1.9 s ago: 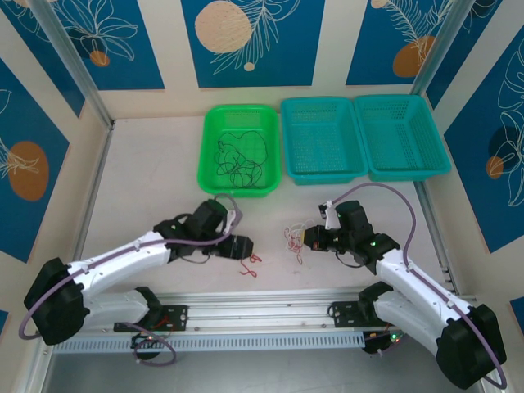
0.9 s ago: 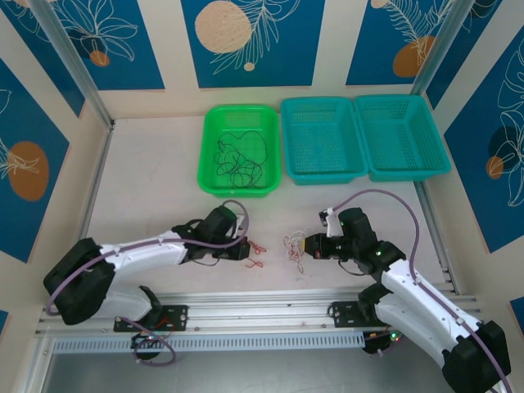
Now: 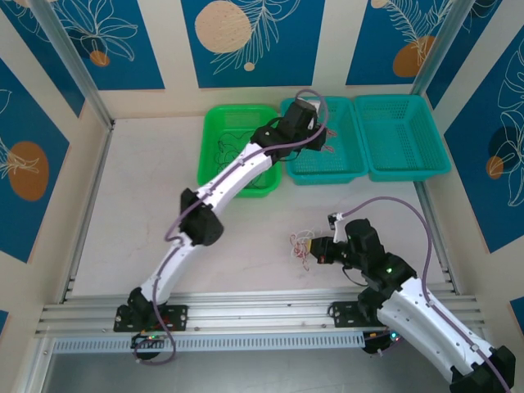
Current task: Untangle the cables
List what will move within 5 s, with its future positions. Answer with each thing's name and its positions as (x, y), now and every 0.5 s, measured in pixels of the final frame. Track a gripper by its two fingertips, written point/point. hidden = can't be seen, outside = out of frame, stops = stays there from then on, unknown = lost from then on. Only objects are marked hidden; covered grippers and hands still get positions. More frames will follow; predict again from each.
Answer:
red cable: (327, 140) hidden hidden hidden (309, 140) stops
red cable: (300, 250) (305, 249) (298, 242) (291, 234) (283, 221) (276, 206) (272, 202) (263, 195) (254, 189) (248, 162) (248, 138)
white cable: (304, 243) (307, 243) (302, 235) (297, 227) (288, 212) (279, 194) (283, 196) (295, 204) (307, 211) (322, 221) (334, 229)
white cable: (303, 245) (306, 245) (301, 238) (295, 230) (286, 216) (277, 200) (280, 200) (289, 203) (297, 207) (314, 219) (329, 230)
white cable: (302, 245) (305, 245) (300, 238) (294, 230) (285, 215) (276, 199) (279, 199) (285, 201) (292, 203) (311, 217) (329, 230)
robot's left gripper: (316, 133)/(321, 134) (296, 139)/(314, 144) (255, 139)/(279, 156) (221, 127)/(248, 143) (240, 180)/(257, 187) (257, 188)/(263, 188) (263, 187)/(265, 187) (269, 189)/(269, 189) (245, 176)/(245, 176) (210, 132)/(210, 132) (223, 110)/(223, 110)
robot's right gripper: (309, 243)/(309, 243) (314, 242)/(314, 242) (312, 243)/(312, 243) (305, 237)/(305, 237) (292, 211)/(292, 211) (282, 192)/(282, 192) (282, 193)/(282, 193) (282, 194)/(282, 194) (316, 213)/(316, 213) (351, 243)/(351, 243) (342, 229)/(342, 229)

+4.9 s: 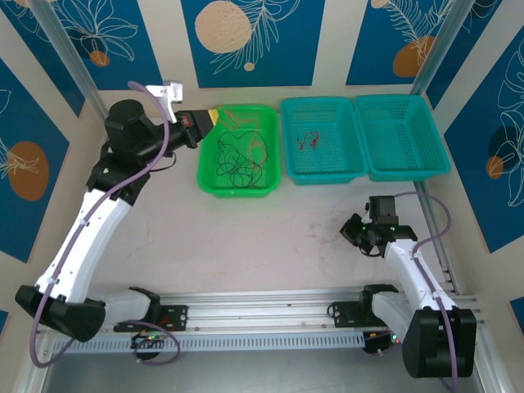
red cable: (244, 136) (266, 146) (289, 156) (311, 165) stops
white cable: (334, 229) (335, 228) (335, 228) (336, 227) (330, 224) (324, 218) (307, 203) (284, 201) (300, 207) (315, 213) (348, 187)
white cable: (329, 230) (330, 230) (331, 230) (332, 230) (328, 227) (321, 222) (304, 208) (283, 205) (259, 212) (235, 219) (224, 225)
white cable: (328, 230) (329, 230) (331, 230) (332, 230) (327, 227) (320, 222) (303, 207) (282, 204) (255, 212) (229, 220) (219, 225)
robot's left gripper: (215, 113)/(215, 113) (286, 106)/(286, 106) (310, 112)/(316, 114) (303, 120)/(324, 133) (295, 145)/(317, 158) (243, 122)/(270, 140) (223, 177)/(246, 194) (275, 178)/(287, 184) (245, 204)/(245, 204) (224, 212)/(224, 212) (200, 220)/(200, 220)
robot's right gripper: (344, 231)/(344, 231) (339, 225)/(339, 225) (343, 225)/(343, 225) (346, 229)/(346, 229) (338, 223)/(338, 223) (332, 219)/(332, 219) (315, 200)/(315, 200) (289, 192)/(289, 192) (301, 208)/(301, 208) (327, 210)/(328, 210) (369, 211)/(370, 211)

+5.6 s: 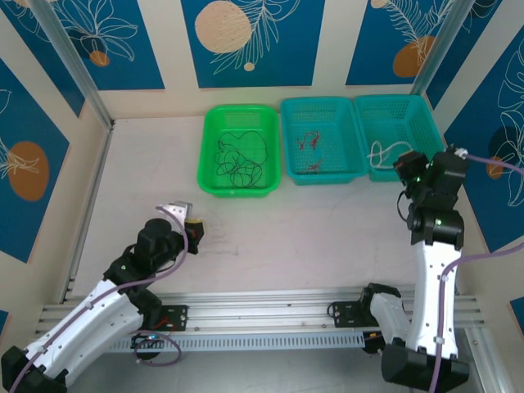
white cable: (389, 155) (395, 138) (386, 143) stops
white cable: (210, 232) (223, 234) (225, 234) (228, 226) (231, 220) (234, 219) (259, 205) (280, 197) (275, 205) (274, 214) (276, 220)
white cable: (207, 230) (218, 233) (220, 233) (224, 225) (227, 219) (228, 219) (226, 219) (233, 230) (253, 229) (264, 218) (249, 230)
robot's left gripper: (201, 221)/(201, 221) (212, 223)/(212, 223) (214, 223)/(214, 223) (218, 215)/(218, 215) (226, 207)/(226, 207) (230, 211)/(230, 211) (210, 211)/(211, 212) (232, 212)/(241, 220) (270, 212)/(278, 228) (279, 219)/(279, 219) (249, 238)/(249, 238)
robot's right gripper: (408, 156)/(408, 156) (410, 131)/(410, 131) (397, 121)/(408, 144) (333, 161)/(350, 169) (267, 255)/(277, 237) (235, 229)/(236, 226) (279, 204)/(280, 203) (290, 204)/(291, 204) (283, 210)/(283, 210) (280, 217)/(280, 217) (300, 233)/(310, 235)

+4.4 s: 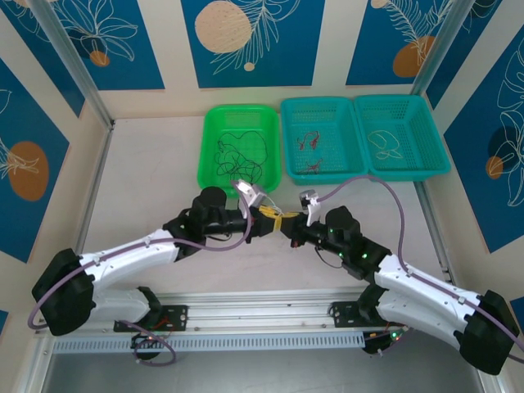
white cable: (273, 213) (276, 219) (278, 224) (281, 228) (285, 229) (290, 230) (353, 170) (392, 137) (393, 143) stops
white cable: (269, 215) (253, 227) (238, 239) (228, 245) (221, 247) (215, 249) (208, 247) (207, 245) (213, 243) (221, 239) (234, 227)
robot's left gripper: (279, 217)/(281, 220) (254, 227)/(254, 227) (233, 239)/(233, 239) (222, 245)/(222, 245) (219, 247)/(219, 247) (211, 245)/(211, 245) (202, 241)/(202, 241) (202, 242)/(202, 242) (213, 244)/(213, 244) (224, 243)/(224, 243) (241, 227)/(241, 227)
robot's right gripper: (278, 218)/(278, 217) (299, 230)/(306, 231) (287, 214)/(306, 216) (273, 213)/(299, 216) (290, 227)/(301, 230) (308, 221)/(308, 222) (390, 169)/(390, 169) (409, 126)/(409, 127) (405, 123)/(406, 141) (346, 154)/(354, 164) (271, 253)/(280, 224)

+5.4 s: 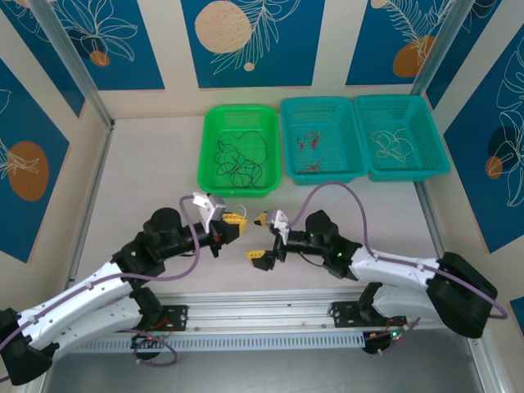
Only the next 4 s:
white cable: (238, 219) (233, 217) (269, 180) (370, 124) (384, 134) (391, 149) stops
robot's left gripper: (246, 221)/(246, 221) (240, 214)/(240, 215) (230, 214)/(239, 236) (225, 216)/(238, 242) (226, 213)/(245, 237) (188, 203)/(218, 214) (146, 199)/(177, 198) (151, 196)/(179, 195) (153, 190)/(181, 191)
robot's right gripper: (246, 252)/(255, 222) (225, 225)/(226, 225) (258, 182)/(258, 182) (361, 110)/(361, 110) (391, 95)/(400, 100) (379, 126)/(398, 144) (340, 197)/(367, 200) (333, 185)/(359, 186) (332, 183)/(358, 184)

